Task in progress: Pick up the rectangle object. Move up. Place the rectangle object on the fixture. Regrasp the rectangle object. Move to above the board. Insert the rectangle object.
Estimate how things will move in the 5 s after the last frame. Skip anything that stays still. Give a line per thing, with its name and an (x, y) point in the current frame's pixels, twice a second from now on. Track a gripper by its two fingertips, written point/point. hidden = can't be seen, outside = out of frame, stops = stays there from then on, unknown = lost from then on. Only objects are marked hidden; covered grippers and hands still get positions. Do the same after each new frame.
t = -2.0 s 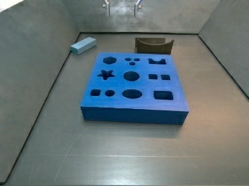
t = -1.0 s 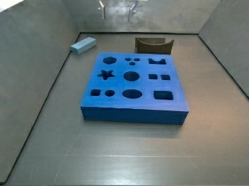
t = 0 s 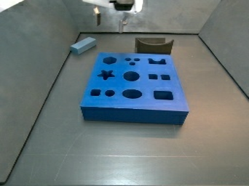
gripper: (121, 31)/(101, 26) (112, 37)/(91, 31) (110, 37)/(90, 31) (111, 38)/(91, 32) (109, 44)/(89, 37) (98, 45)/(79, 38) (90, 40)/(71, 34) (89, 38)/(71, 32) (90, 40)/(72, 34) (90, 47)/(73, 40) (90, 50)/(73, 43)

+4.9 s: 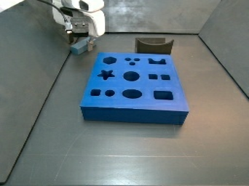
light blue rectangular block: (83, 45) (83, 45) (83, 45) (83, 45) (83, 45) (83, 45) (83, 45) (82, 45) (83, 45) (83, 42) (83, 36)
gripper: (90, 50)/(73, 43) (90, 49)/(73, 43) (93, 48)/(77, 42) (95, 49)/(80, 42) (95, 49)/(80, 42) (95, 49)/(79, 42) (95, 49)/(79, 43) (91, 47)/(84, 44) (92, 45)/(84, 43) (93, 44)/(86, 41) (92, 38)/(84, 36)

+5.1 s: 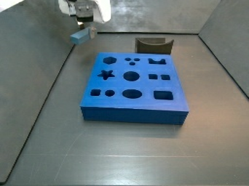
light blue rectangular block: (82, 35) (81, 27) (79, 17) (77, 6) (80, 0) (92, 0) (103, 0) (111, 0) (119, 0) (126, 0) (136, 0)
gripper: (92, 37)/(84, 35) (91, 28)/(83, 26) (90, 19)/(82, 17) (87, 5)/(79, 3) outside outside (110, 0)/(100, 0) (118, 1)/(107, 1) (126, 1)/(114, 1) (134, 1)/(122, 1) (143, 2)/(132, 1)

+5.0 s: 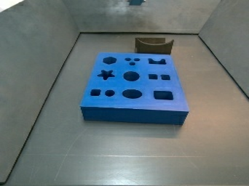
light blue rectangular block: (136, 0) (145, 0) (150, 0) (154, 8) (154, 26) (154, 38) (154, 41) stops
gripper: (143, 2)/(132, 1) (151, 2)/(140, 2) (157, 2)/(145, 2) (159, 14)/(148, 14) (159, 32)/(149, 32) (158, 45)/(149, 44) (167, 37)/(144, 37) (170, 20)/(146, 20) (176, 5)/(149, 3) (180, 2)/outside (179, 2)/outside

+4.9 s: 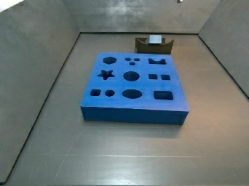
gripper: (179, 2)/outside (178, 3)/outside (176, 3)/outside (176, 2)/outside outside outside outside outside (171, 2)/(144, 1) (166, 23)/(142, 22) (164, 37)/(141, 38)

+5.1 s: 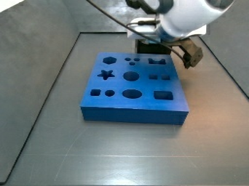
light blue rectangular block: hidden hidden hidden (153, 21) (154, 3) (152, 0) hidden hidden (133, 15) (130, 24) (130, 25)
gripper: (164, 40)/(142, 41) (164, 41)/(142, 42) (158, 40)/(148, 40) (159, 24)/(148, 24) (160, 6)/(148, 5) outside outside outside (142, 21)/(122, 19) (140, 26)/(120, 24) (141, 27)/(121, 26)

